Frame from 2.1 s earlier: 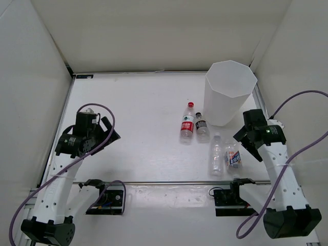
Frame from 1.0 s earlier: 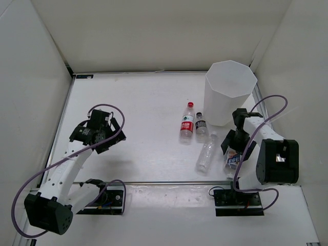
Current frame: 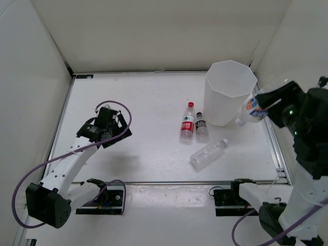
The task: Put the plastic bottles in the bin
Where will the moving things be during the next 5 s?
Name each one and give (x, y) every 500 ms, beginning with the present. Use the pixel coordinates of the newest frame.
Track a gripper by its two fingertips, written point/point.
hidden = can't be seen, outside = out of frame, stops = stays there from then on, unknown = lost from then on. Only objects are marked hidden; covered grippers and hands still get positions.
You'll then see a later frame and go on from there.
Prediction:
clear bottle with blue and orange label: (263, 103) (253, 72) hidden hidden hidden hidden hidden hidden hidden hidden hidden
bottle with red cap and red label: (188, 124) (188, 124) (188, 124) (188, 124) (187, 123) (177, 115) (184, 56) (209, 46) (221, 83) (221, 91) (221, 92)
robot's left gripper: (114, 142)/(130, 134) (118, 140)/(134, 135) (141, 109)/(157, 104) (171, 114)/(184, 110) (180, 121)/(192, 119) (177, 125)/(185, 123) (178, 44)/(186, 43) (214, 45)/(223, 47) (201, 57)/(215, 60) (168, 79)/(178, 74) (180, 114)/(189, 107)
robot's right gripper: (258, 95)/(268, 106) (251, 66)/(263, 74) (234, 63)/(253, 74) (230, 79)/(249, 89) (231, 87)/(251, 97) (233, 91)/(253, 102) (239, 104)/(259, 116) (243, 114)/(263, 127) (242, 123)/(261, 136) (233, 118)/(252, 129) (231, 119)/(251, 129)

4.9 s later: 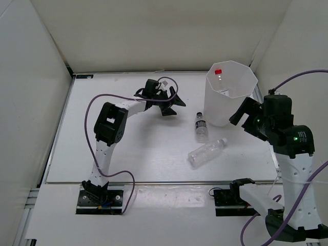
small bottle with black cap and black label: (201, 127) (202, 127) (205, 129) (211, 128) (211, 128) (211, 128) (212, 128) (212, 128) (213, 128) (205, 127) (199, 131)
robot's left gripper: (177, 113)/(185, 105) (190, 122)/(199, 116) (199, 126)/(206, 120) (195, 134)/(199, 131) (187, 127)/(194, 122) (190, 120)/(197, 114) (195, 124)/(201, 118) (198, 123)/(202, 119) (198, 125)/(201, 122) (190, 126)/(193, 123) (184, 102)/(184, 102)
robot's right gripper: (231, 118)/(251, 129) (231, 121)/(251, 131) (230, 125)/(250, 134) (229, 127)/(248, 136) (228, 128)/(248, 137) (229, 128)/(249, 137) (232, 127)/(252, 136) (237, 119)/(258, 128) (237, 120)/(258, 129) (235, 121)/(255, 131) (235, 119)/(255, 129)

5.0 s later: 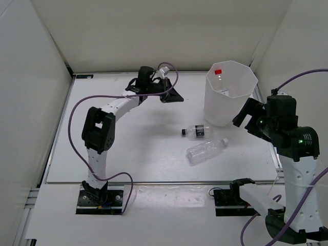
small bottle with black cap and black label: (198, 131) (197, 133) (196, 133) (196, 133) (197, 132) (191, 129) (199, 86) (218, 67) (229, 88) (233, 96) (233, 96)
clear unlabelled bottle with white cap: (207, 151) (207, 152) (208, 153) (207, 152) (207, 152) (210, 157) (211, 159) (210, 157) (207, 153) (205, 149) (202, 139)
robot's left gripper: (183, 100)/(183, 100) (183, 111)/(191, 98) (182, 111)/(189, 95) (182, 135)/(191, 122) (190, 136)/(200, 123) (190, 136)/(196, 128) (181, 61)/(189, 53) (218, 72)/(230, 74) (180, 55)/(200, 58) (133, 92)/(152, 92) (117, 115)/(137, 112)
robot's right gripper: (235, 119)/(255, 129) (235, 119)/(255, 129) (233, 121)/(253, 131) (233, 124)/(253, 133) (235, 125)/(255, 134) (236, 127)/(256, 136) (241, 122)/(263, 133) (246, 118)/(267, 131) (234, 137)/(249, 154) (212, 147)/(220, 164) (207, 135)/(214, 152)

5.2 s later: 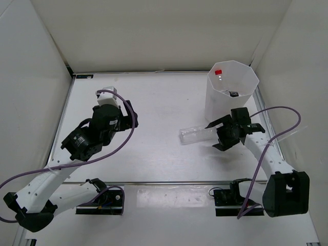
clear unlabelled bottle with white cap: (201, 134) (200, 127) (200, 119) (200, 118) (200, 118) (200, 118) (200, 118) (200, 119) (196, 122) (198, 103) (216, 56)
robot's left gripper: (116, 117)/(136, 114) (114, 124)/(133, 121) (114, 127)/(133, 123) (116, 131)/(135, 127) (120, 135)/(138, 131) (119, 138)/(137, 136) (116, 145)/(134, 142) (114, 149)/(132, 146) (113, 152)/(131, 147) (112, 150)/(129, 143) (114, 147)/(132, 142)
robot's right gripper: (207, 128)/(213, 145) (203, 124)/(207, 140) (200, 121)/(203, 137) (197, 124)/(207, 138) (171, 131)/(190, 129) (183, 122)/(196, 113) (193, 121)/(206, 112) (195, 122)/(208, 115) (196, 122)/(206, 118) (171, 135)/(182, 129) (209, 56)/(225, 58)

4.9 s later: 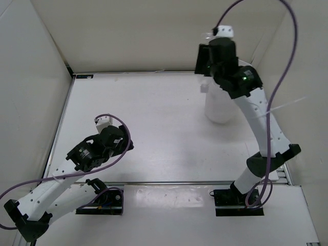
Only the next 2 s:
clear unlabelled bottle with white cap: (207, 63) (228, 56) (234, 64) hidden hidden
robot's left gripper: (114, 148)/(131, 142) (115, 146)/(133, 142) (113, 138)/(132, 135) (97, 133)/(116, 126) (87, 136)/(105, 126)
robot's right gripper: (197, 64)/(212, 65) (221, 57)/(234, 59) (229, 70)/(248, 76) (235, 80)/(254, 89) (230, 88)/(249, 97)

